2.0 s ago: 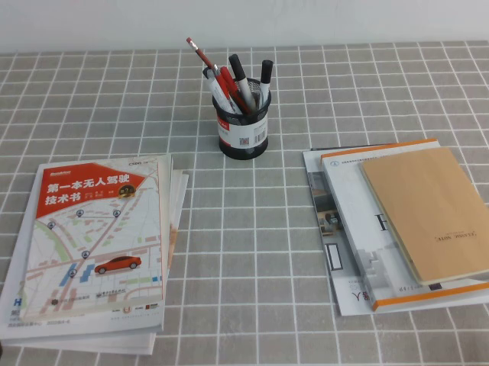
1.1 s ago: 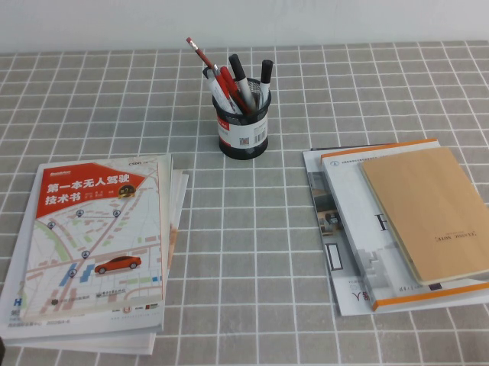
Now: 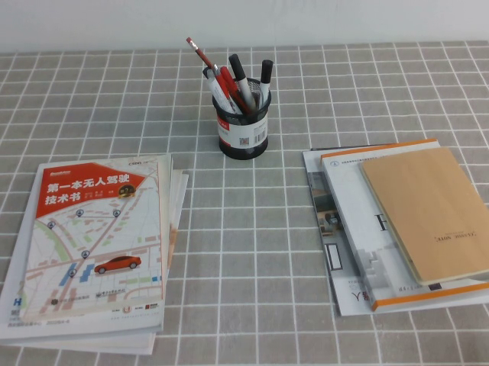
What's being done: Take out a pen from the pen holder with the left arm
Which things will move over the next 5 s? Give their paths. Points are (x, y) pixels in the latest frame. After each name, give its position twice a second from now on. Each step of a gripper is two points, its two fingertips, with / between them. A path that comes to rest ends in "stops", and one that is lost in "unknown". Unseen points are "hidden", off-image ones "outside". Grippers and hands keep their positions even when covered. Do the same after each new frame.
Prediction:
white marker pen: (227, 105) (227, 105) (227, 105) (227, 105) (228, 105) (231, 74) (233, 38) (236, 2) (192, 109) (178, 136) (183, 213)
black robot gripper: outside outside (157, 67)/(150, 50) (235, 82)/(223, 64) (228, 92)/(219, 79) outside outside outside (186, 69)/(193, 67) (175, 96)/(183, 95) (183, 171)/(192, 172)

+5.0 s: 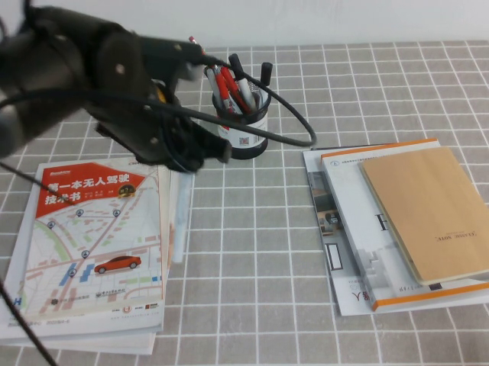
white marker pen: (183, 213) (188, 244) (200, 246) (236, 241) (260, 231) (271, 229) (281, 228) (290, 226) stops
black robot gripper: (183, 171)/(192, 172) (189, 201)/(202, 203) (200, 204)/(216, 207) (233, 200)/(248, 201) (254, 189)/(270, 190) (257, 174)/(277, 176) (261, 160)/(284, 161) (269, 135)/(295, 137) (298, 69)/(320, 76) (241, 83)/(270, 89) outside

